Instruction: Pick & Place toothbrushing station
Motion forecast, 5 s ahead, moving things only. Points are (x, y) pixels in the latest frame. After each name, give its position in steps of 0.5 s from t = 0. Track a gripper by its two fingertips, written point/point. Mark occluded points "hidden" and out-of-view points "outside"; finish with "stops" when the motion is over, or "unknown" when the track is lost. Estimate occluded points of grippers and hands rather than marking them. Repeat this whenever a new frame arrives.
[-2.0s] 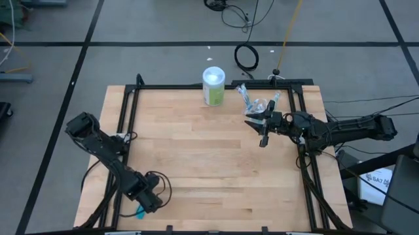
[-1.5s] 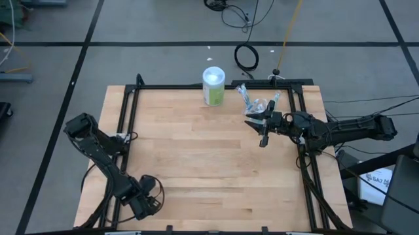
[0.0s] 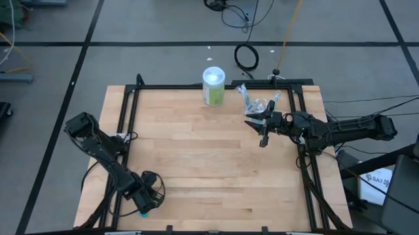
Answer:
teal toothpaste tube with white cap: (143, 210) (174, 181) (205, 151) (231, 132) (238, 114) (223, 99) (218, 95) stops
robot's left gripper: (147, 195)/(151, 197) (177, 167)/(180, 170) (208, 138)/(210, 143) (234, 127)/(234, 132) (243, 109)/(244, 113) (226, 92)/(227, 96) (220, 87)/(222, 92) stops
robot's right gripper: (245, 120)/(246, 116) (245, 120)/(246, 116) (245, 122)/(246, 118) (255, 112)/(257, 108) (260, 117)/(262, 113) (260, 130)/(263, 125) (266, 125)/(270, 118) (266, 124)/(271, 117) (270, 127)/(275, 120) (272, 125)/(277, 120) (271, 126)/(273, 124)

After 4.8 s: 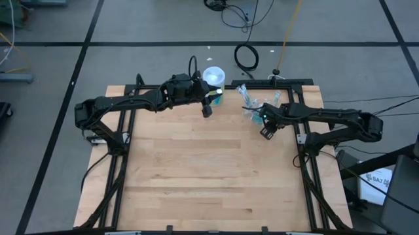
teal toothpaste tube with white cap: (218, 97) (218, 97) (218, 97) (218, 97) (219, 106) (222, 119) (224, 133) (240, 144) (246, 139) (243, 127) (241, 125)
clear cup with wrapped toothbrushes: (259, 112) (267, 112) (264, 116) (255, 126) (251, 131) stops
robot's left gripper: (220, 89)/(222, 93) (220, 89)/(222, 94) (220, 89)/(222, 94) (220, 89)/(222, 94) (220, 89)/(222, 94) (222, 93)/(223, 97) (226, 122)/(226, 127) (247, 145)/(246, 150) (250, 133)/(251, 138) (247, 122)/(249, 127) (247, 122)/(248, 127)
robot's right gripper: (271, 126)/(274, 122) (271, 125)/(272, 125) (270, 128)/(270, 128) (260, 137)/(260, 137) (257, 146)/(257, 146) (256, 147)/(258, 144) (257, 142)/(259, 137) (254, 134)/(256, 129) (255, 127)/(257, 123) stops

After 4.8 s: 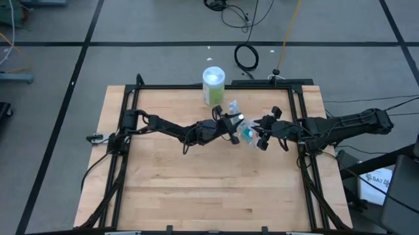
teal toothpaste tube with white cap: (239, 122) (244, 131) (247, 130) (249, 130) (249, 129) (248, 129) (245, 130) (242, 132) stops
robot's left gripper: (242, 115)/(244, 119) (247, 123)/(248, 128) (248, 123)/(249, 127) (253, 123)/(254, 127) (252, 123)/(253, 127) (251, 121)/(253, 126) (248, 123)/(250, 127) (244, 124)/(246, 128) (243, 122)/(246, 132) (222, 109)/(225, 120) (188, 102)/(192, 113)
robot's right gripper: (252, 127)/(254, 122) (252, 127)/(254, 122) (249, 125)/(251, 120) (251, 119)/(253, 114) (251, 119)/(253, 114) (251, 119)/(253, 114) (251, 119)/(253, 114) (251, 119)/(253, 115) (249, 125)/(251, 120) (248, 123)/(248, 122) (254, 131)/(254, 131)

